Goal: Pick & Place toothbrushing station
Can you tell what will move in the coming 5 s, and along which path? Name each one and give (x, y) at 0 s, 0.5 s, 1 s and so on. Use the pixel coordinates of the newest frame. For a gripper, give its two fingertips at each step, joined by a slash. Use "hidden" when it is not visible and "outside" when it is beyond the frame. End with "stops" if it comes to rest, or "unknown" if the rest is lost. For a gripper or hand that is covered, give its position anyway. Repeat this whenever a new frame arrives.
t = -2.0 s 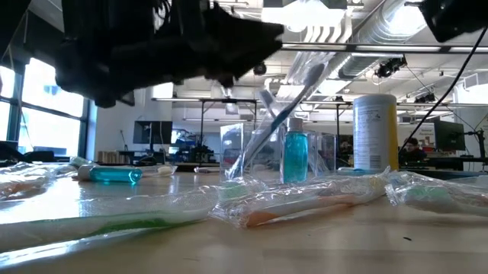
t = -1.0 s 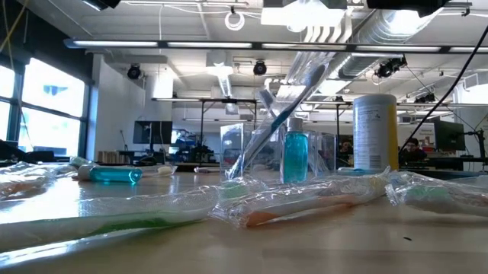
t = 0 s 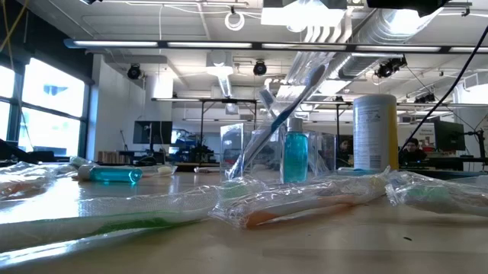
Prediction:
robot's left gripper: outside outside outside (183, 50)/(189, 41) (155, 86)/(161, 86) (136, 128)/(131, 131) (119, 158)/(106, 162) (130, 159)/(119, 165) (120, 176)/(111, 183) (114, 182)/(111, 185) (158, 110)/(155, 110)
robot's right gripper: outside/(370, 3) outside/(371, 3) outside/(372, 5) outside/(373, 10) outside/(373, 10) outside/(375, 9) outside/(376, 10) outside/(376, 10) outside/(377, 10) outside/(377, 10) (393, 6)/(379, 19)

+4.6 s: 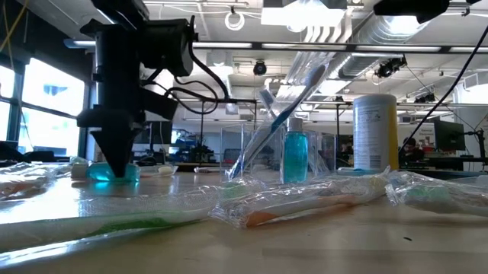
robot's left gripper: (117, 179)/(115, 181) (171, 70)/(169, 70) outside outside outside outside outside outside outside outside outside
robot's right gripper: outside/(377, 11) (394, 7)/(381, 21) outside outside outside outside outside outside outside (376, 4)/(368, 10) (322, 37)/(316, 30)

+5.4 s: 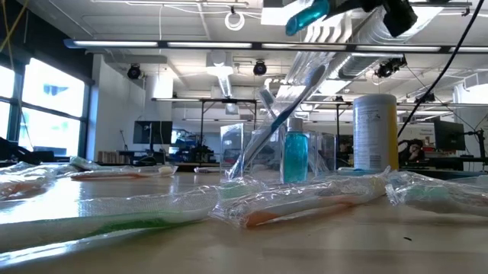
small blue mouthwash bottle: (312, 14) (325, 46) (334, 88) (319, 86) (304, 84) (293, 87) (287, 98) (286, 118) (281, 136) (274, 150) (274, 150)
wrapped blue toothbrush: (277, 122) (277, 122) (277, 122) (273, 118) (270, 114) (267, 113) (265, 116) (263, 120) (260, 125) (256, 129) (255, 129)
robot's right gripper: (322, 18)/(316, 9) (336, 38)/(330, 31) (338, 75)/(331, 69) (336, 76)/(328, 70) (323, 71)/(315, 63) (300, 78)/(292, 69) (295, 90)/(287, 82) (293, 107)/(285, 100) (297, 114)/(283, 104) (296, 97)/(284, 84) (306, 60)/(298, 46)

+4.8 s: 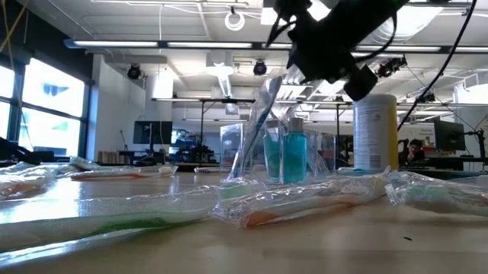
robot's left gripper: outside outside outside outside outside outside (212, 47)/(219, 48) (211, 64)/(214, 59) (209, 60)/(211, 53) (205, 52)/(202, 45) (205, 51)/(202, 45)
robot's right gripper: (301, 79)/(291, 66) (322, 37)/(321, 24) (356, 42)/(360, 44) (388, 54)/(392, 58) (389, 52)/(393, 56) (385, 52)/(391, 56) (392, 64)/(400, 70) (404, 123)/(414, 127) (397, 144)/(412, 146) (396, 178)/(415, 175) (403, 192)/(412, 189)

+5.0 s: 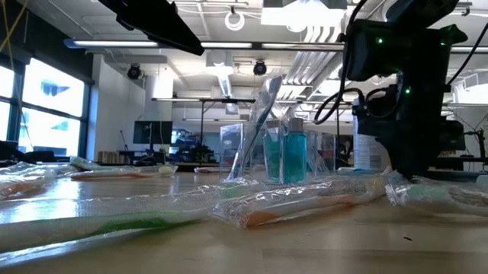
wrapped white toothbrush: (436, 181) (433, 171) (410, 115) (358, 65) (332, 56) (318, 68) (304, 95) (298, 120) (298, 128) stops
robot's right gripper: (403, 192)/(410, 189) (395, 174)/(396, 174) (361, 91)/(361, 91) (324, 10)/(324, 11) (324, 21)/(324, 21) (313, 30)/(313, 30) (298, 66)/(298, 66) (289, 78)/(290, 81) (289, 81)/(291, 89) (308, 51)/(305, 67) outside/(370, 22)

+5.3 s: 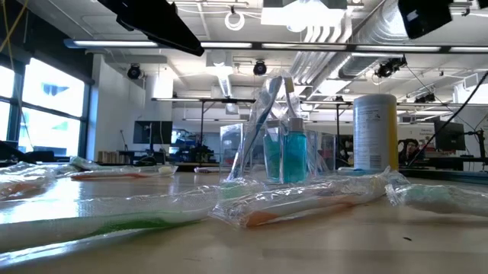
wrapped green toothbrush: (459, 197) (459, 197) (459, 197) (465, 203) (461, 179) (445, 111) (424, 64) (411, 45) (396, 28) (347, 32) (321, 45)
robot's right gripper: outside outside/(456, 144) outside/(471, 196) outside outside (468, 134)/(468, 134) (399, 43)/(399, 43) (393, 42)/(393, 42) outside (344, 3)/(344, 4) (302, 26)/(302, 26)

